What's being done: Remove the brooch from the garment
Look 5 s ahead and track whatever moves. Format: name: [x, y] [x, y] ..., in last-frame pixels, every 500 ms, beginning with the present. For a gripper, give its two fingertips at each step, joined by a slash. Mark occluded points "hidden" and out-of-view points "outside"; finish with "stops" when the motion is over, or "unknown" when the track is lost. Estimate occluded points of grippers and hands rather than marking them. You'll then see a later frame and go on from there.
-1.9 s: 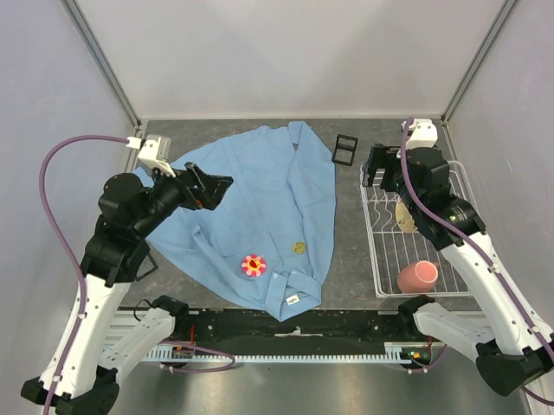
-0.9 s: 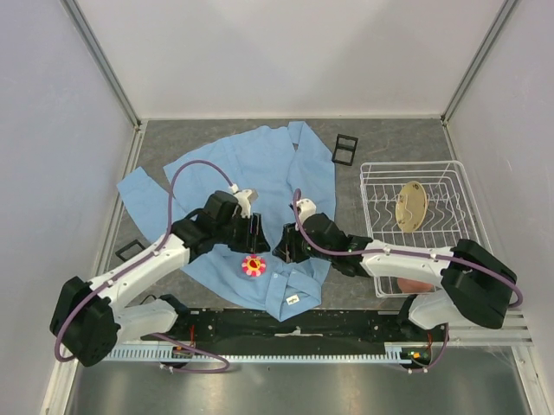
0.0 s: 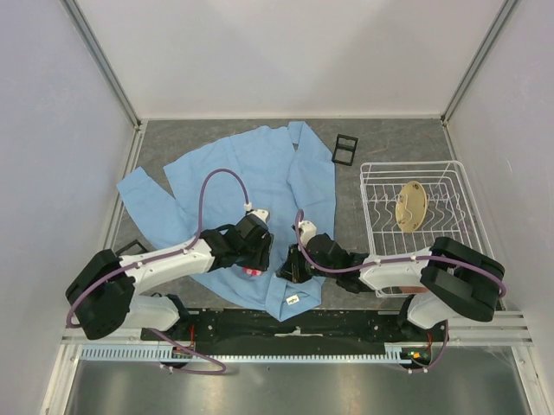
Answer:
robot's left gripper: [251, 259]/[268, 263] [250, 257]/[269, 261] [249, 259]/[262, 262] [241, 254]/[262, 256] [222, 259]/[237, 255] [217, 266]/[233, 262] [220, 266]/[236, 262] [229, 263]/[245, 259] [241, 260]/[257, 254] [241, 263]/[258, 257] [248, 262]/[257, 259]
robot's right gripper: [278, 274]/[279, 273] [280, 274]/[281, 274] [276, 271]/[278, 270] [264, 264]/[273, 256] [246, 273]/[257, 258] [248, 275]/[260, 259] [249, 270]/[255, 263] [252, 272]/[253, 270] stops

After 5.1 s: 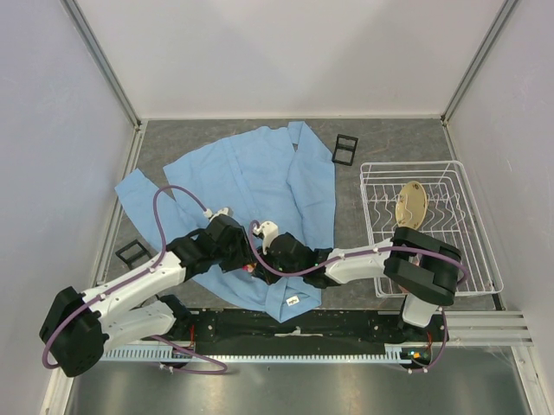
robot's left gripper: [245, 263]/[258, 259] [242, 269]/[256, 262] [247, 269]/[247, 269] [241, 274]/[241, 274] [243, 274]/[243, 274] [253, 267]/[253, 267] [250, 268]/[251, 267] [246, 258]/[257, 253] [236, 260]/[252, 253] [233, 259]/[250, 252] [240, 263]/[246, 260]
robot's right gripper: [253, 273]/[253, 273] [254, 273]/[254, 273] [246, 277]/[255, 268] [246, 275]/[258, 262] [245, 277]/[257, 264] [245, 285]/[257, 271] [252, 273]/[253, 273] [250, 270]/[250, 270] [248, 269]/[248, 269] [250, 267]/[252, 265] [248, 259]/[249, 258]

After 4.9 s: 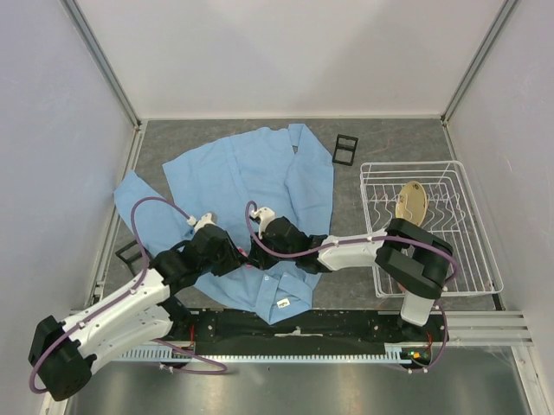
robot's left gripper: [239, 262]/[246, 259] [241, 262]/[247, 259] [242, 259]/[245, 257] [239, 261]/[242, 260] [242, 262]/[244, 261] [242, 260]/[244, 259] [231, 263]/[242, 256] [226, 255]/[237, 246] [231, 269]/[242, 248] [237, 273]/[244, 250] [237, 269]/[242, 249]
robot's right gripper: [248, 260]/[249, 260] [253, 260]/[254, 259] [254, 260]/[255, 260] [257, 263]/[258, 263] [257, 264]/[258, 263] [254, 264]/[261, 258] [245, 258]/[255, 249] [247, 262]/[256, 254] [250, 262]/[255, 258] stops

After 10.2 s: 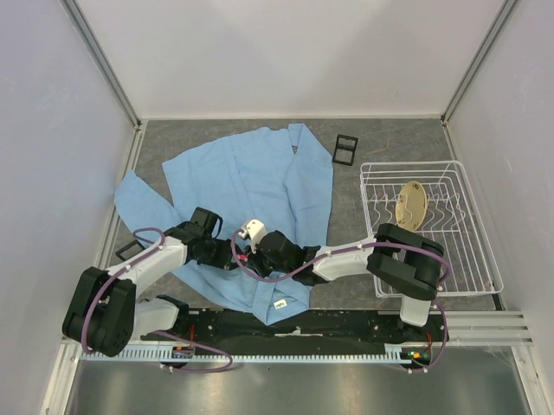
robot's left gripper: [242, 264]/[244, 257] [241, 265]/[244, 254] [243, 259]/[244, 255] [242, 263]/[245, 254] [243, 260]/[244, 255] [243, 261]/[244, 256] [239, 263]/[239, 258] [238, 260]/[238, 255] [240, 265]/[242, 254] [232, 264]/[239, 248] [221, 252]/[237, 236]
robot's right gripper: [249, 262]/[251, 260] [251, 260]/[252, 259] [251, 261]/[252, 259] [251, 260]/[252, 259] [251, 261]/[252, 259] [250, 261]/[251, 260] [247, 262]/[248, 261] [246, 260]/[247, 259] [258, 253]/[258, 253] [259, 258]/[267, 251] [246, 277]/[259, 261]

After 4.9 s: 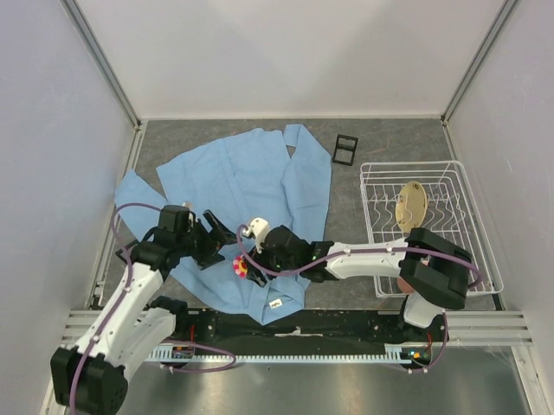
robot's left gripper: [224, 256]/[239, 239] [208, 249]/[221, 238] [214, 251]/[221, 245] [229, 262]/[233, 258] [235, 276]/[240, 270] [236, 270]/[236, 270] [234, 270]/[234, 270] [234, 271]/[234, 271] [231, 271]/[231, 271] [228, 269]/[235, 261] [234, 258]/[247, 258]
robot's right gripper: [248, 275]/[260, 260] [236, 278]/[248, 261] [241, 261]/[242, 260] [246, 258]/[247, 257] [251, 265]/[252, 265] [249, 265]/[259, 258] [243, 269]/[254, 257] [241, 276]/[252, 263] [244, 275]/[255, 262] [245, 272]/[260, 256] [289, 253]/[309, 241]

